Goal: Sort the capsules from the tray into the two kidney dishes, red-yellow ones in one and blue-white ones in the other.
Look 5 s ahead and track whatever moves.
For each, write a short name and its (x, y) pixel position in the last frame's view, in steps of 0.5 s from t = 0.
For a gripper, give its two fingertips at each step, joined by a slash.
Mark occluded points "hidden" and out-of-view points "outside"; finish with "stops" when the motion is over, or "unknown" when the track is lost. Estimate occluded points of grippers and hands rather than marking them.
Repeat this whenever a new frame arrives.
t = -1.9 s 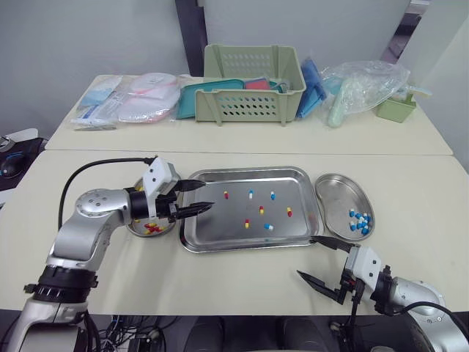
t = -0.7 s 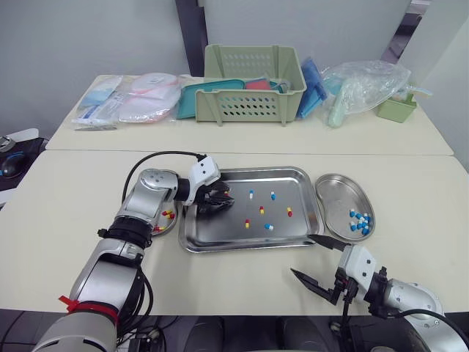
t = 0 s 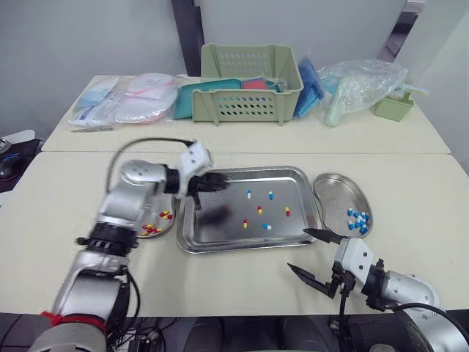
red-yellow capsule: (224, 181) (168, 183) (149, 192) (142, 190) stops
left gripper: (226, 177)/(229, 185) (170, 180)/(174, 185) (142, 185)/(157, 193) (107, 195)/(138, 208) (63, 238)/(99, 248) (30, 272)/(69, 279) (39, 270)/(76, 279) (79, 263)/(109, 278) (114, 249)/(139, 272) (153, 232)/(171, 259) (193, 223)/(205, 246)
right gripper: (303, 230)/(287, 263) (283, 224)/(271, 262) (274, 216)/(263, 255) (298, 211)/(287, 248) (363, 206)/(352, 241) (415, 203)/(404, 235) (415, 206)/(406, 238) (369, 217)/(361, 253) (316, 230)/(306, 268) (305, 231)/(295, 269) (303, 232)/(291, 270)

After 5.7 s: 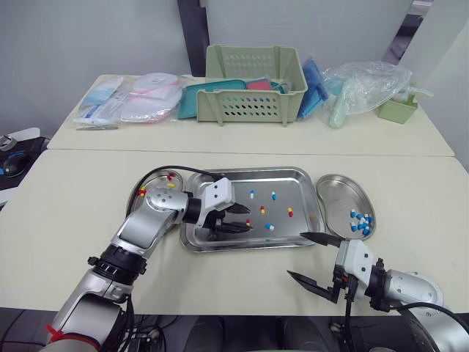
red-yellow capsule: (248, 224) (246, 218) (245, 212) (244, 206) (187, 196) (151, 193) (146, 201) stops
left gripper: (251, 211)/(253, 228) (251, 208)/(252, 222) (251, 204)/(252, 216) (251, 201)/(251, 210) (190, 192)/(194, 197) (138, 185)/(151, 190) (100, 183)/(131, 192) (36, 248)/(75, 253) (19, 271)/(60, 276) (48, 258)/(84, 271) (102, 241)/(129, 264)
right gripper: (300, 234)/(287, 271) (298, 233)/(285, 269) (296, 231)/(283, 268) (295, 230)/(281, 267) (273, 223)/(263, 263) (262, 217)/(255, 259) (270, 213)/(262, 254) (360, 201)/(349, 235) (405, 203)/(395, 235) (411, 208)/(402, 240) (413, 215)/(405, 247)

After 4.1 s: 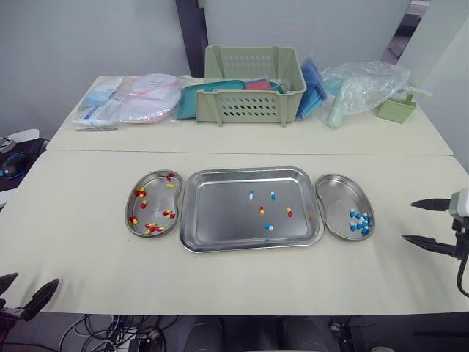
blue-white capsule: (270, 227) (270, 227) (270, 227) (270, 227) (270, 227) (270, 227) (270, 227) (270, 227) (270, 226) (270, 223) (280, 220)
left gripper: (18, 273)/(59, 279) (56, 254)/(90, 269) (117, 238)/(142, 264) (159, 232)/(177, 265) (177, 232)/(193, 268) (187, 232)/(202, 269) (187, 235)/(202, 272) (191, 237)/(205, 275) (194, 234)/(208, 272) (196, 231)/(211, 269) (201, 229)/(215, 268)
right gripper: (410, 204)/(402, 235) (411, 210)/(403, 241) (414, 217)/(406, 249) (417, 221)/(408, 254) (419, 224)/(409, 256) (387, 216)/(378, 251) (316, 208)/(310, 240) (280, 215)/(273, 237) (274, 215)/(268, 232) (271, 217)/(268, 227) (278, 217)/(277, 222)

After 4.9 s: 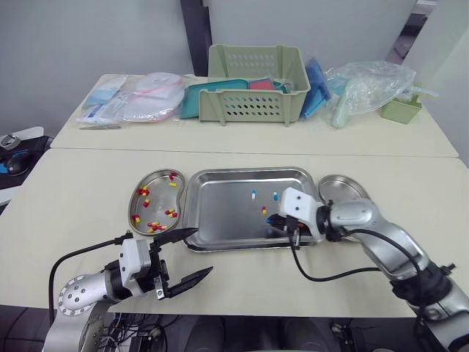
blue-white capsule: (270, 221) (317, 217) (352, 215) (341, 226) stops
left gripper: (199, 229)/(213, 267) (210, 232)/(223, 273) (217, 231)/(228, 274) (189, 224)/(208, 258) (112, 240)/(141, 259) (36, 256)/(75, 260) (27, 258)/(66, 259) (33, 255)/(72, 258) (37, 255)/(75, 259) (40, 258)/(79, 263) (43, 262)/(82, 268)
right gripper: (268, 218)/(267, 223) (315, 214)/(314, 218) (354, 207)/(350, 214) (366, 195)/(349, 214) (390, 211)/(374, 234) (414, 226)/(398, 254) (420, 231)/(404, 259) (419, 231)/(404, 259) (409, 228)/(394, 258) (379, 230)/(364, 261) (349, 231)/(335, 264)

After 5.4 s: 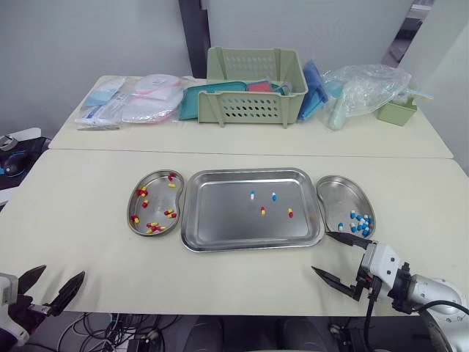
red-yellow capsule: (262, 210) (262, 210) (262, 210) (262, 210) (262, 210) (263, 210) (256, 208) (214, 193) (173, 178) (164, 194) (155, 209)
left gripper: (46, 265)/(85, 271) (166, 207)/(187, 237) (213, 202)/(228, 234) (248, 199)/(255, 221) (257, 201)/(263, 221) (264, 205)/(270, 220) (260, 203)/(264, 212) (217, 189)/(221, 196) (173, 175)/(178, 180) (154, 176)/(167, 182) (135, 177)/(156, 184)
right gripper: (325, 232)/(311, 266) (325, 239)/(312, 273) (322, 227)/(306, 260) (323, 227)/(306, 259) (322, 229)/(304, 261) (321, 231)/(301, 262) (317, 230)/(298, 261) (306, 227)/(291, 261) (295, 224)/(283, 261) (289, 224)/(279, 262) (284, 224)/(275, 263)

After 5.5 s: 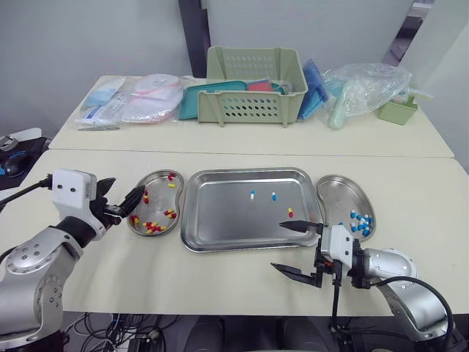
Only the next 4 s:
left gripper: (116, 178)/(145, 186) (83, 211)/(115, 219) (49, 244)/(86, 252) (46, 257)/(83, 268) (98, 249)/(129, 268) (163, 237)/(186, 266) (180, 240)/(202, 270) (183, 236)/(207, 266) (183, 234)/(209, 262)
right gripper: (278, 224)/(270, 263) (335, 216)/(324, 251) (391, 209)/(377, 239) (414, 209)/(399, 237) (421, 216)/(406, 244) (430, 221)/(414, 249) (423, 210)/(407, 240) (345, 190)/(334, 223) (274, 187)/(264, 207)

